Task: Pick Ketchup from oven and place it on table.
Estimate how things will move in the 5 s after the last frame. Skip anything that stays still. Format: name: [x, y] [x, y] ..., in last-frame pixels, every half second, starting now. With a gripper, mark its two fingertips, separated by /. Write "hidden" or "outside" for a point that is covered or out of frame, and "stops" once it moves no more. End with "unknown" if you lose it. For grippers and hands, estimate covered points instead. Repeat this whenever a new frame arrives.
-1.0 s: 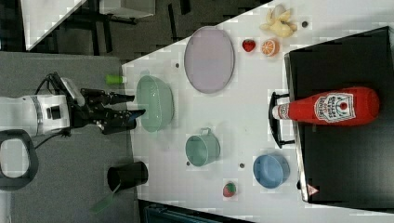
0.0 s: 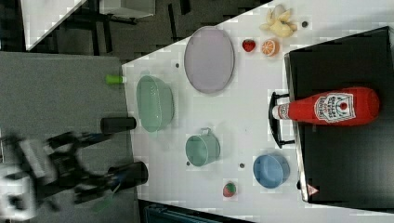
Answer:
red plush ketchup bottle: [329, 107] [329, 107] [329, 107] [329, 107] [329, 107] [331, 107] [333, 107] [298, 103] [239, 100] [162, 100] [185, 108]
black two-finger gripper: [113, 136]/[122, 176] [207, 120]/[218, 162] [271, 106]/[279, 150] [308, 95]/[311, 140] [326, 88]/[328, 130] [329, 91]/[331, 126] [330, 95]/[331, 122] [294, 89]/[297, 122] [232, 87]/[242, 121] [151, 90]/[171, 117] [176, 101]/[193, 123]

